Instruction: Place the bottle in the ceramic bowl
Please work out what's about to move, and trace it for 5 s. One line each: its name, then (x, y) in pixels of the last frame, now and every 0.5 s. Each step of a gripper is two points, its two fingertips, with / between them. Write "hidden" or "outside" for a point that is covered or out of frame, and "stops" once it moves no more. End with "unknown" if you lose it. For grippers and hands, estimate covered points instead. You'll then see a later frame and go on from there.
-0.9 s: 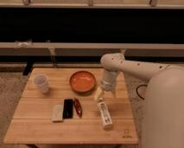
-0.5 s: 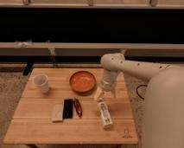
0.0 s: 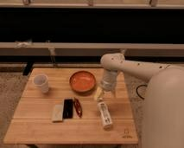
small plastic bottle with white label: (105, 114) (105, 114) (105, 114) (105, 114) (105, 114) (105, 113) (104, 114) (103, 114) (104, 112) (103, 101) (97, 91)
robot's right gripper: (95, 102)/(112, 98) (95, 102)/(112, 98) (95, 102)/(112, 98) (95, 102)/(112, 98) (94, 108)/(112, 102) (94, 117)/(112, 110) (93, 117)/(111, 110) (94, 119)/(108, 112) (101, 117)/(106, 115) (105, 103)/(106, 102) (97, 91)/(98, 91)

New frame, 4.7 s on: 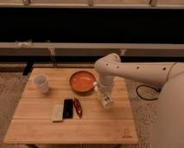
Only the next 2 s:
small plastic bottle with white label: (102, 96) (93, 87) (85, 80) (84, 79) (86, 83)
robot's right gripper: (102, 98)/(103, 97) (92, 89)/(95, 87) (77, 85)/(89, 78) (76, 85)/(90, 77) (79, 82)/(94, 77)

